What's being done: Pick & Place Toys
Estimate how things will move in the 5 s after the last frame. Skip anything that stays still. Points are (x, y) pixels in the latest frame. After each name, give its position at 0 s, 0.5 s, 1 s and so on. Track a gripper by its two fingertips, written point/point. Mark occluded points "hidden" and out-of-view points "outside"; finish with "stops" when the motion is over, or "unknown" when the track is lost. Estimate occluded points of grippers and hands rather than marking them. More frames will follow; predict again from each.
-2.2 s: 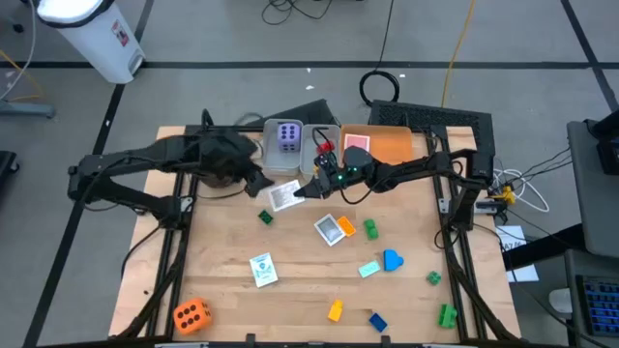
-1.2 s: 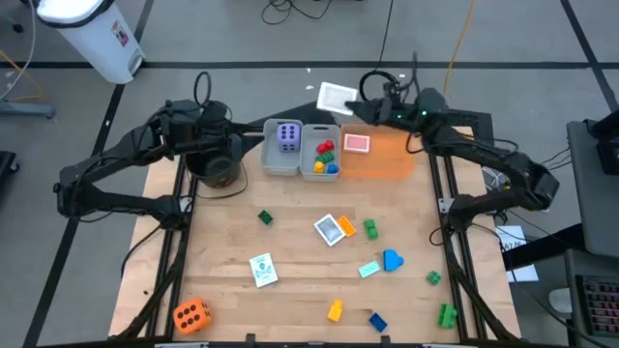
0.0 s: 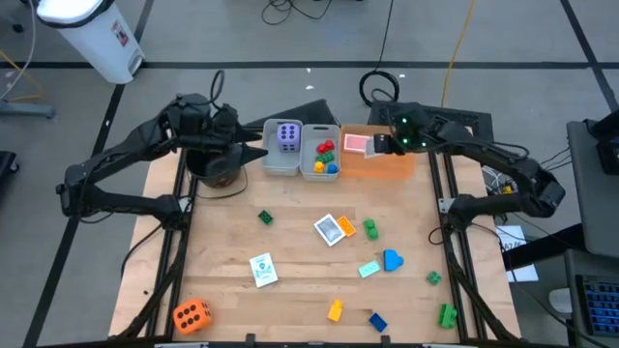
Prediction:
white card deck with gray pattern: (377, 147) (367, 157) (362, 157) (357, 158) stops
robot's left gripper: (263, 138)/(269, 152) (280, 139)/(287, 151) (284, 136)/(289, 148) stops
robot's right gripper: (377, 147)/(380, 147) (368, 156)/(370, 157) (361, 156)/(363, 157) (358, 157)/(360, 158) (357, 158)/(359, 159) (356, 159)/(358, 160) (357, 159)/(359, 161) (356, 159)/(361, 161) (357, 157)/(363, 159) (360, 155)/(365, 158) (363, 145)/(368, 148)

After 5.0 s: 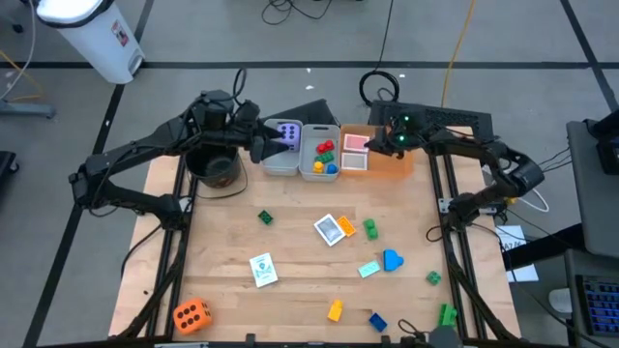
robot's left gripper: (284, 135)/(290, 147) (287, 128)/(292, 141) (290, 111)/(292, 125) (295, 110)/(294, 124) (282, 158)/(286, 172) (250, 185)/(254, 207) (247, 204)/(248, 226) (269, 191)/(273, 212) (269, 185)/(274, 205) stops
robot's right gripper: (363, 145)/(368, 148) (357, 107)/(357, 109) (360, 99)/(356, 100) (328, 131)/(328, 127) (328, 163)/(331, 152) (333, 180)/(338, 172) (340, 208)/(345, 201) (368, 235)/(377, 232) (366, 232)/(375, 229) (366, 224)/(376, 221) (366, 224)/(376, 221)

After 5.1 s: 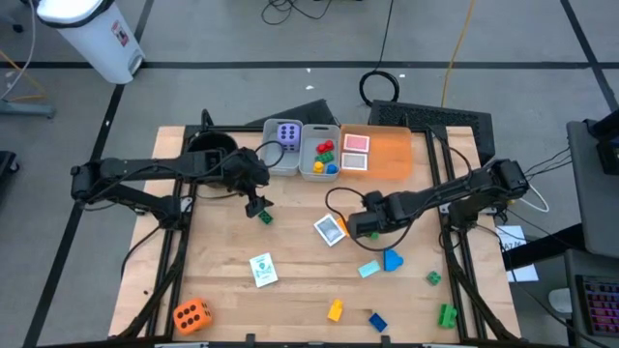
green toy block: (370, 229) hidden hidden hidden hidden hidden hidden hidden hidden hidden (346, 181)
robot's left gripper: (269, 185)/(274, 204) (269, 185)/(274, 204) (269, 185)/(274, 204) (269, 185)/(274, 204) (269, 185)/(274, 204) (269, 185)/(274, 204) (269, 185)/(274, 204) (269, 185)/(274, 204) (269, 184)/(274, 204) (270, 182)/(275, 201) (277, 174)/(281, 194)
robot's right gripper: (367, 225)/(378, 222) (365, 232)/(386, 227) (358, 232)/(381, 226) (360, 236)/(382, 232) (366, 235)/(388, 230) (369, 236)/(389, 231) (373, 235)/(385, 232) (375, 234)/(382, 232) (374, 233)/(381, 231) (364, 220)/(371, 217) (345, 192)/(350, 188)

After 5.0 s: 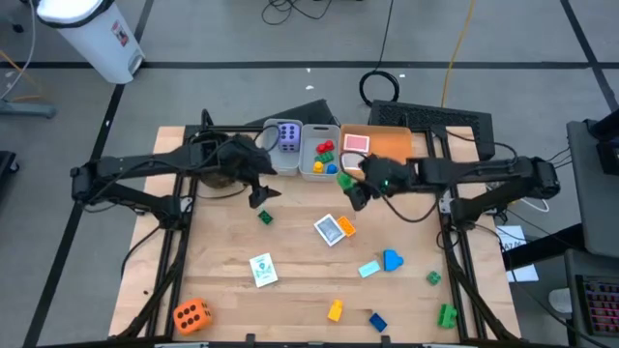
green toy block: (346, 181) (331, 173) (325, 181) (323, 184) (320, 183) (320, 182) (320, 182) (320, 182) (319, 177) (318, 170) (324, 147)
robot's left gripper: (277, 174)/(281, 194) (280, 151)/(282, 173) (304, 167)/(299, 191) (320, 175)/(314, 198) (320, 170)/(315, 193) (319, 172)/(316, 188) (318, 175)/(316, 185) (318, 176)/(316, 185) (318, 175)/(316, 184) (316, 166)/(315, 175) (319, 142)/(321, 149)
robot's right gripper: (345, 192)/(350, 188) (336, 186)/(340, 180) (330, 193)/(332, 186) (330, 195)/(332, 188) (325, 194)/(327, 186) (322, 193)/(324, 185) (322, 193)/(324, 185) (322, 194)/(324, 185) (321, 196)/(325, 182) (332, 178)/(338, 161) (346, 165)/(355, 150)

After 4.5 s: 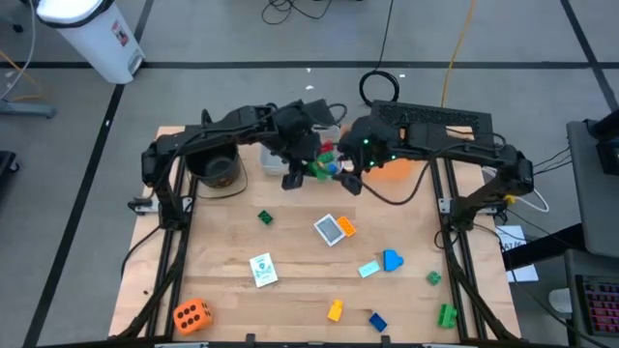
green toy block: (318, 170) (324, 147) (325, 142) (326, 141) (327, 139) (329, 141) (329, 148) (328, 153) (327, 155) stops
robot's left gripper: (316, 166)/(315, 175) (319, 142)/(321, 149) (321, 141)/(324, 148) (322, 137)/(327, 142) (324, 142)/(330, 146) (326, 143)/(332, 147) (326, 146)/(332, 151) (326, 148)/(333, 153) (323, 151)/(329, 157) (319, 145)/(327, 152) (319, 124)/(328, 132)
robot's right gripper: (332, 178)/(338, 161) (346, 165)/(355, 150) (348, 169)/(357, 160) stops

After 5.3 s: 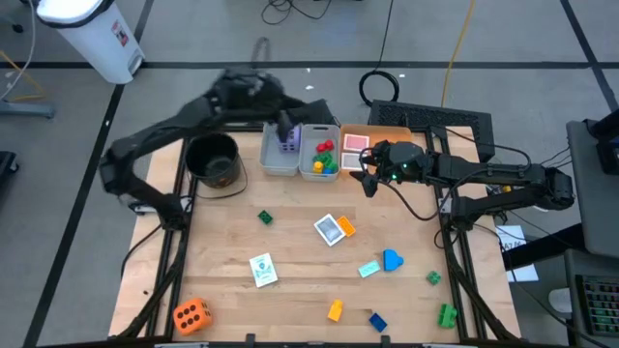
robot's left gripper: (306, 104)/(312, 116) (257, 136)/(259, 149) (247, 178)/(249, 190) (249, 188)/(250, 201) (255, 181)/(256, 195) (256, 177)/(257, 191) stops
robot's right gripper: (349, 172)/(358, 161) (348, 169)/(357, 159) (344, 157)/(352, 150) (336, 200)/(345, 190) (364, 246)/(381, 239) (383, 247)/(402, 242) (384, 255)/(401, 251) (384, 258)/(401, 254) (385, 259)/(395, 256) (384, 257)/(394, 255) (367, 224)/(377, 224)

